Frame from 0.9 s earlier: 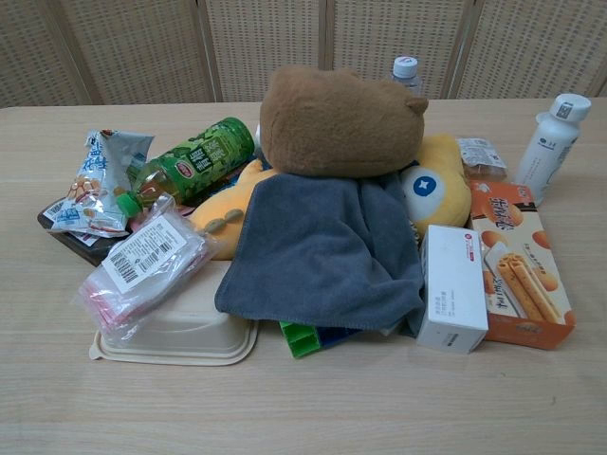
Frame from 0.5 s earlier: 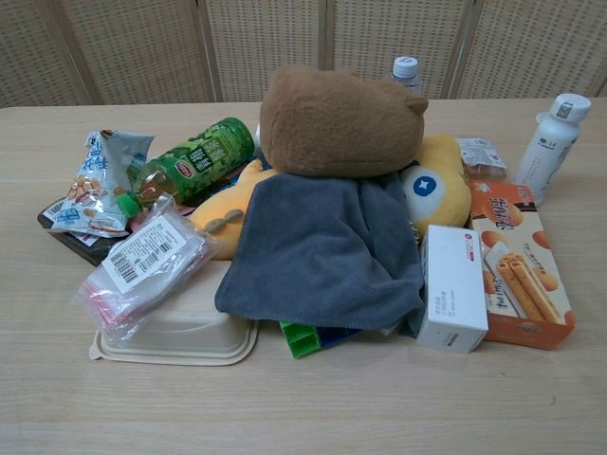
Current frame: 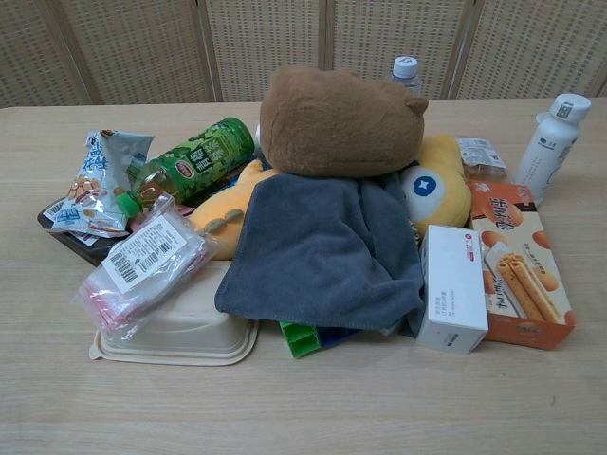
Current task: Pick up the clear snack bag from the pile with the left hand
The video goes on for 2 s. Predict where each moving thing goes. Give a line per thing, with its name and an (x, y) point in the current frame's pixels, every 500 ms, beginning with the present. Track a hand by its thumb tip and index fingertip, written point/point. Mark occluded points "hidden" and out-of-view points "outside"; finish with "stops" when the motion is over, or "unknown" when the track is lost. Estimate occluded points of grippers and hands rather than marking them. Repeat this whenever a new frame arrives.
white and blue snack bag: (101, 183) (101, 183) (115, 183) (128, 180) (89, 108)
green tea bottle: (191, 165) (191, 165) (191, 165) (202, 162) (214, 164)
left robot hand: outside (1, 208)/(50, 116) (100, 217)/(141, 136) (127, 202)/(156, 149) (92, 126)/(102, 69)

